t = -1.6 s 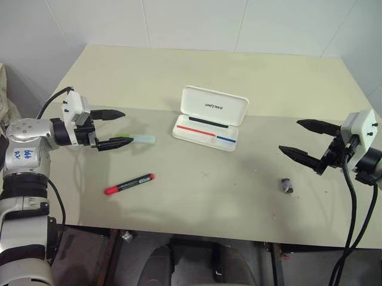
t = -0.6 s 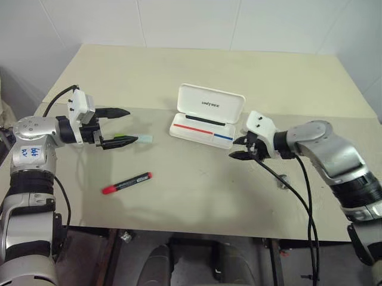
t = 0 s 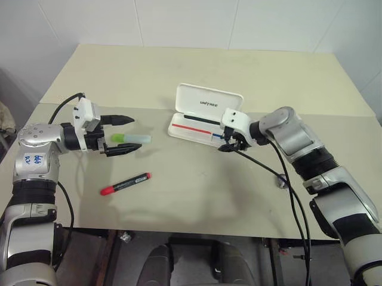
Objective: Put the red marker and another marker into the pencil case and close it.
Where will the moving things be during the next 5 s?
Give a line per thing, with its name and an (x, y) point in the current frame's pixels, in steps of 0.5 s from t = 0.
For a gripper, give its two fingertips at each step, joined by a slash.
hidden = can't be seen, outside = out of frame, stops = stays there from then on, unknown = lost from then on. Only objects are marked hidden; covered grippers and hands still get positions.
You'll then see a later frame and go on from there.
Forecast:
white pencil case: (208, 117) (205, 118) (205, 126) (217, 153) stops
red and black marker: (128, 184) (128, 184) (128, 184) (128, 184) (128, 184) (128, 184) (128, 184) (128, 184) (128, 184) (147, 174) (176, 161)
left gripper: (135, 120)/(143, 145) (135, 117)/(143, 142) (136, 115)/(145, 141) (143, 115)/(151, 140) (145, 115)/(153, 139) (139, 122)/(145, 147) (125, 141)/(127, 165) (126, 172)/(125, 196) (127, 175)/(126, 195) (148, 168)/(148, 180) (177, 156)/(176, 166)
right gripper: (220, 137)/(218, 149) (218, 142)/(216, 150) (219, 153)/(218, 158) (234, 180)/(233, 186) (233, 183)/(234, 194) (232, 167)/(232, 189) (235, 128)/(230, 164) (237, 128)/(230, 166) (229, 141)/(226, 180) (242, 144)/(236, 181) (256, 149)/(248, 182)

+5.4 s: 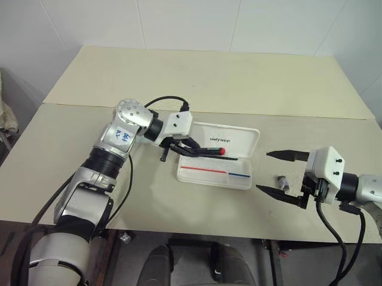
red and black marker: (200, 151) (209, 158) (217, 163) stops
pale blue marker with green cap: (133, 139) (133, 139) (133, 139) hidden (133, 139) (133, 139) (133, 139) (135, 141) (143, 141) (161, 148) (190, 164)
left gripper: (201, 148)/(199, 156) (213, 151)/(211, 163) (224, 151)/(220, 171) (208, 154)/(200, 180) (144, 135)/(141, 160) (128, 130)/(126, 153) (132, 133)/(131, 150) (134, 136)/(135, 147) (143, 137)/(142, 146) (162, 143)/(158, 154) (190, 158)/(185, 169)
right gripper: (266, 154)/(256, 185) (268, 152)/(256, 184) (269, 150)/(255, 181) (259, 141)/(246, 173) (244, 125)/(233, 160) (228, 121)/(220, 162) (231, 123)/(222, 163) (238, 121)/(226, 161) (243, 124)/(231, 160) (252, 136)/(240, 170) (261, 148)/(247, 182)

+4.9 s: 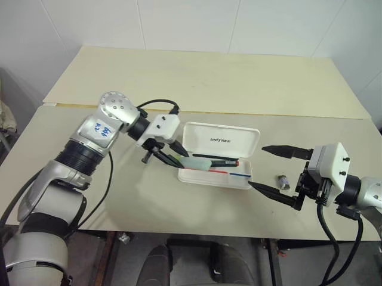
pale blue marker with green cap: (189, 161) (194, 173) (205, 175) stops
small grey eraser: (285, 184) (285, 184) (285, 184) (285, 184) (285, 184) (285, 184) (282, 184) (276, 184) (264, 182) (252, 180) (241, 179)
left gripper: (189, 156)/(184, 167) (194, 167)/(190, 178) (204, 168)/(201, 179) (210, 161)/(202, 185) (205, 148)/(197, 174) (200, 135)/(192, 163) (198, 129)/(189, 159) (196, 127)/(187, 159) (194, 130)/(185, 161) (192, 133)/(183, 164) (190, 135)/(181, 166)
right gripper: (261, 148)/(248, 182) (258, 148)/(243, 181) (255, 150)/(239, 182) (255, 147)/(239, 179) (275, 162)/(253, 182) (294, 176)/(268, 186) (295, 182)/(273, 186) (281, 183)/(270, 186) (268, 180)/(261, 185) (255, 177)/(251, 183) (244, 172)/(241, 183)

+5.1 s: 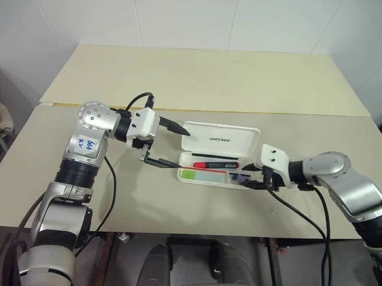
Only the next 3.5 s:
white pencil case: (218, 155) (218, 155) (218, 155) (218, 159) (218, 162) (216, 169) stops
left gripper: (190, 135)/(181, 166) (190, 135)/(181, 166) (177, 127)/(174, 148) (190, 130)/(188, 143) (203, 132)/(202, 138) (210, 151)/(209, 153) (210, 165)/(209, 167) (206, 159)/(205, 161)
right gripper: (242, 169)/(239, 184) (240, 137)/(235, 169) (266, 129)/(259, 164) (266, 127)/(257, 161) (267, 125)/(255, 158) (266, 126)/(253, 157) (263, 129)/(249, 159) (261, 130)/(247, 160)

